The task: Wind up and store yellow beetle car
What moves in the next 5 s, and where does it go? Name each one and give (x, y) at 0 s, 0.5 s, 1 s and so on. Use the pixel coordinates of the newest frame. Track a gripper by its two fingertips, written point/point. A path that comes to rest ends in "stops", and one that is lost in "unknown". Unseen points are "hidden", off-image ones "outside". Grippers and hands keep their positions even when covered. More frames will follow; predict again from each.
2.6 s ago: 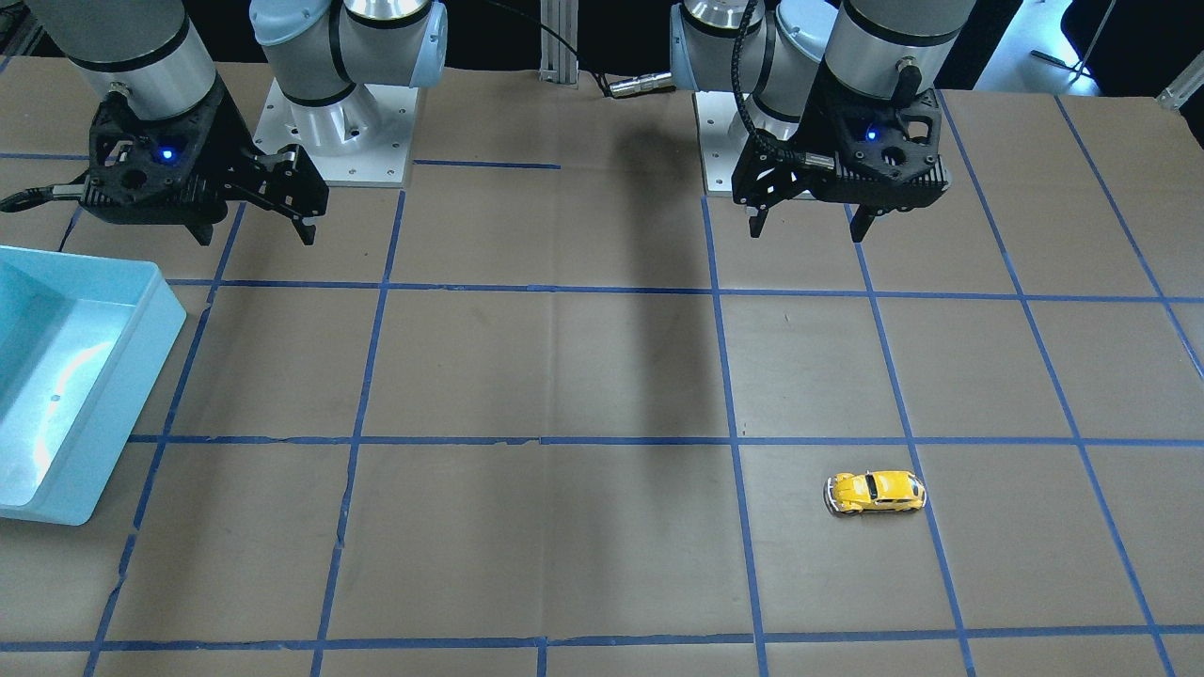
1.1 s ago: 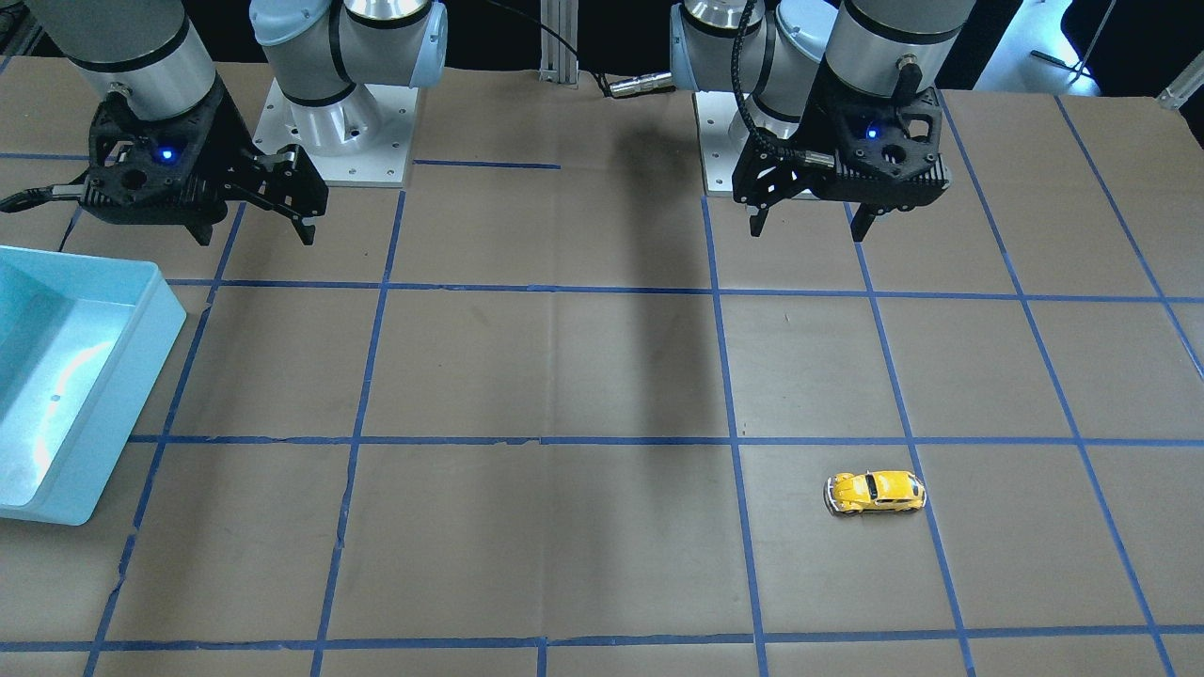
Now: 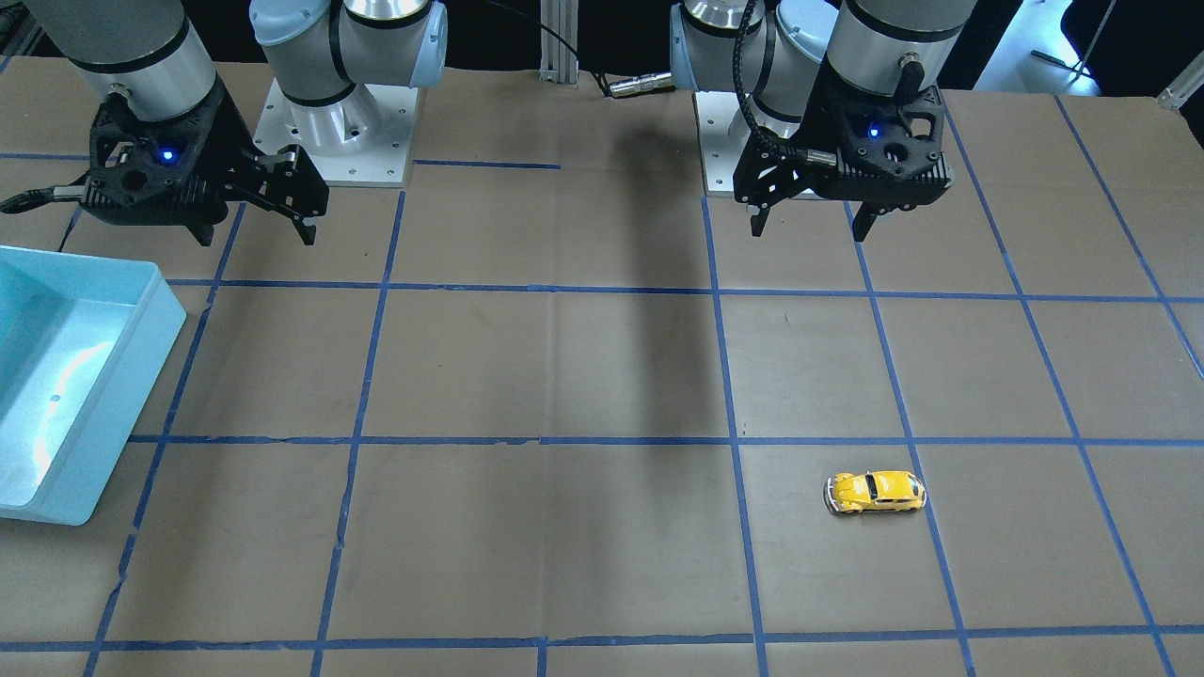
robot's left gripper: (850, 237)/(758, 232) (850, 237)/(758, 231) (850, 236)/(758, 231) (850, 236)/(758, 231) (848, 238)/(757, 228) (844, 239)/(755, 224) (849, 271)/(768, 246) (864, 325)/(792, 287) (895, 363)/(839, 310) (890, 393)/(854, 332) (882, 431)/(865, 368)
robot's right gripper: (307, 236)/(213, 237) (307, 236)/(213, 237) (307, 236)/(213, 237) (307, 236)/(214, 237) (307, 236)/(214, 236) (307, 236)/(214, 236) (308, 236)/(215, 236) (308, 236)/(215, 236) (312, 237)/(220, 238) (331, 243)/(241, 247) (317, 247)/(227, 249)

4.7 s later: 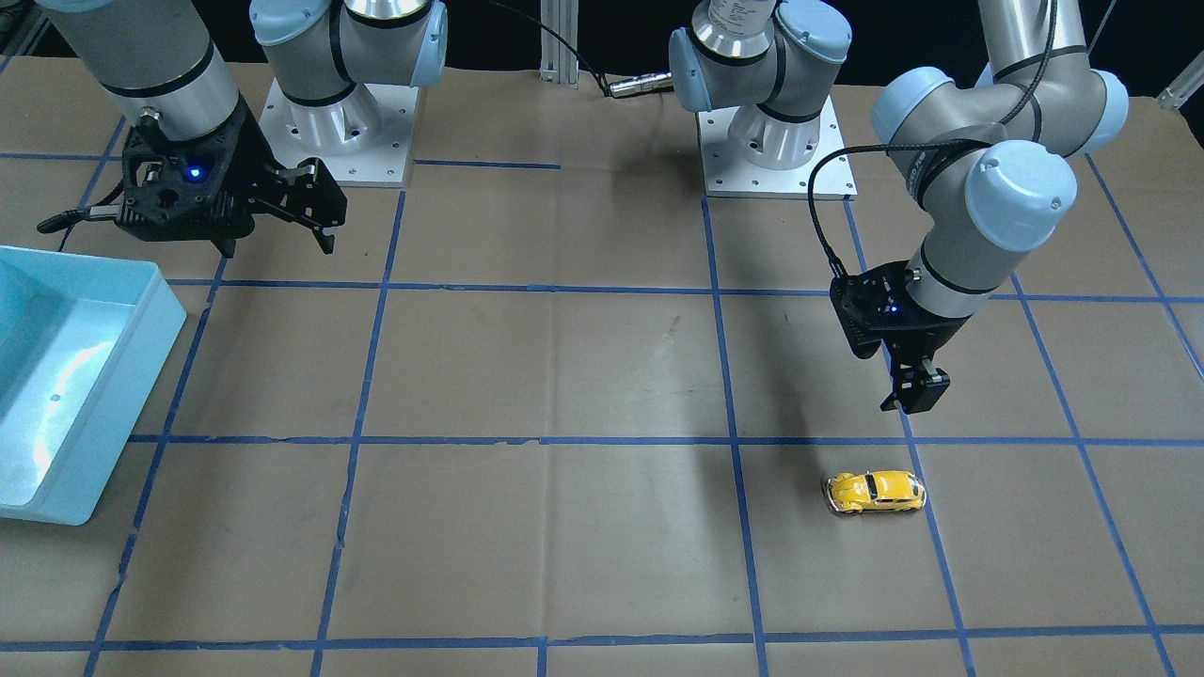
yellow beetle toy car: (875, 491) (875, 491) (875, 491) (875, 491) (875, 491) (875, 491) (876, 494) (877, 496) (844, 497) (807, 498) (791, 498)
robot's left gripper: (885, 406)/(857, 343) (885, 453)/(872, 390) (910, 513)/(894, 446) (902, 527)/(885, 459) (888, 525)/(873, 460) (885, 514)/(876, 476) (892, 511)/(884, 475) (898, 509)/(890, 478) (863, 511)/(854, 480) (819, 511)/(813, 480) (806, 510)/(801, 479)
robot's right gripper: (327, 245)/(237, 249) (311, 247)/(219, 248) (309, 247)/(216, 247) (308, 246)/(216, 246) (325, 246)/(232, 249) (351, 254)/(258, 261) (328, 259)/(233, 262) stops

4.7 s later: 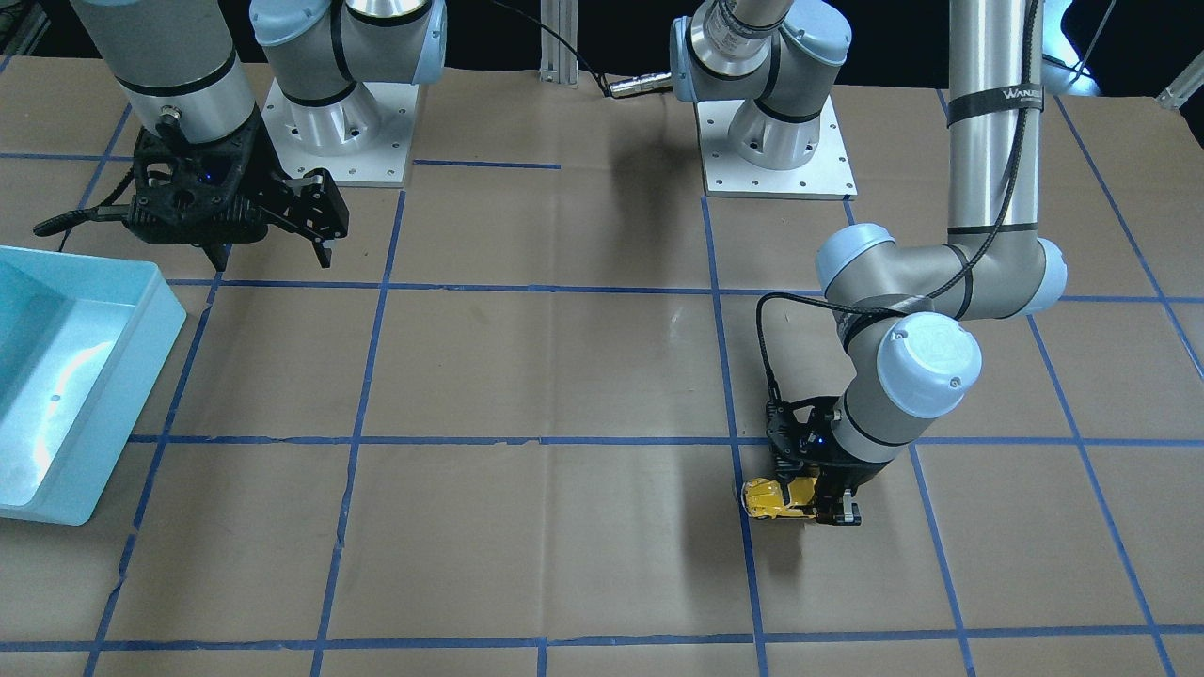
yellow beetle toy car: (792, 498) (791, 497) (792, 497) (795, 498) (798, 498) (803, 498) (810, 498) (818, 498) (830, 498) (842, 497) (852, 496)
robot's left gripper: (809, 510)/(803, 480) (807, 510)/(802, 479) (810, 509)/(805, 479) (812, 510)/(806, 480) (812, 511)/(807, 481) (817, 511)/(812, 480) (831, 510)/(825, 480) (836, 512)/(830, 481) (853, 511)/(845, 481) (865, 510)/(858, 479) (873, 509)/(865, 479)

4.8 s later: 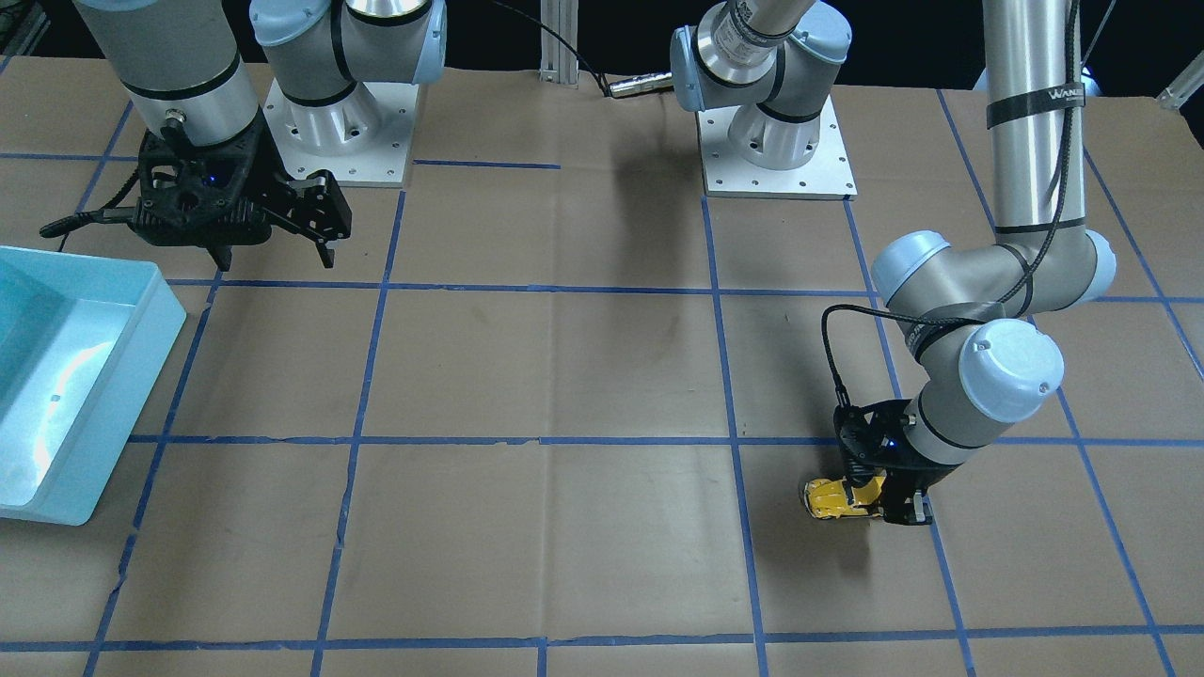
robot's left gripper: (872, 509)/(864, 479) (876, 508)/(868, 478) (880, 509)/(872, 478) (888, 507)/(881, 477) (891, 507)/(883, 477) (892, 508)/(885, 478) (892, 509)/(883, 475) (908, 511)/(888, 444) (923, 416)/(881, 347) (931, 329)/(866, 270) (946, 333)/(873, 284)

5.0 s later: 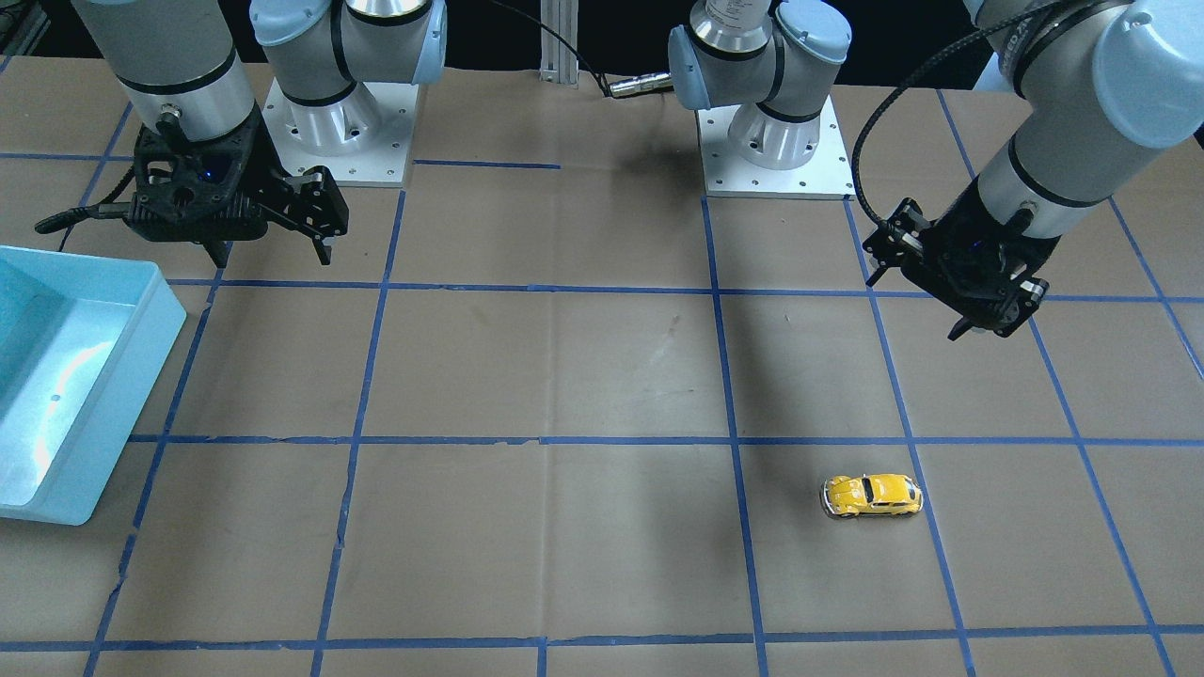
yellow beetle toy car: (871, 495) (871, 495) (871, 495) (871, 495) (871, 495) (871, 495) (871, 495) (863, 495) (851, 496) (840, 496) (789, 498)
robot's left gripper: (946, 331)/(872, 283) (953, 395)/(880, 348) (967, 434)/(898, 389) (985, 464)/(921, 416) (989, 495)/(925, 446) (1000, 518)/(936, 467) (989, 527)/(927, 477) (994, 537)/(930, 488) (987, 539)/(925, 490) (970, 547)/(908, 497) (976, 547)/(913, 496)

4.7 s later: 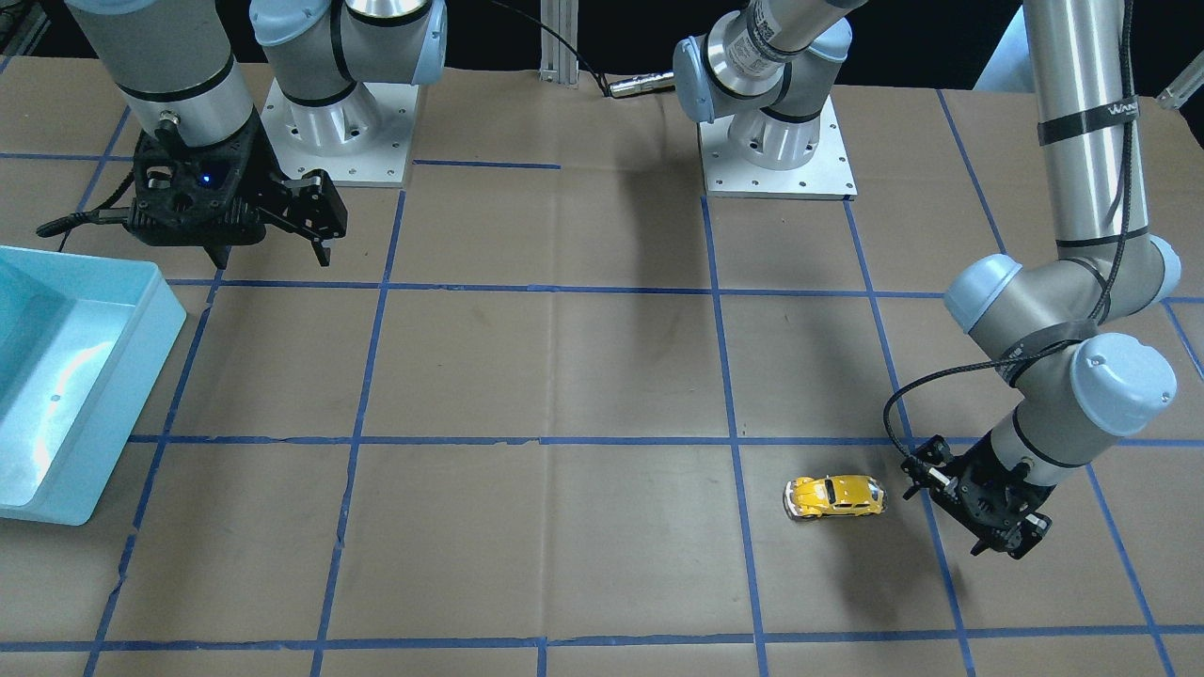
yellow beetle toy car: (835, 496) (760, 499) (684, 501) (604, 504) (519, 508) (446, 512) (433, 512) (421, 513) stops
robot's left gripper: (970, 549)/(908, 498) (976, 539)/(912, 488) (962, 481)/(894, 439) (918, 430)/(844, 400) (883, 330)/(799, 312) (861, 265)/(773, 262) (846, 250)/(758, 248) stops
robot's right gripper: (322, 258)/(228, 260) (321, 258)/(228, 260) (321, 259)/(228, 261) (321, 260)/(227, 262) (323, 261)/(230, 263) (323, 261)/(230, 263) (322, 264)/(228, 270) (320, 317)/(226, 344) (348, 399)/(275, 455) (399, 419)/(353, 486) (419, 445)/(391, 515)

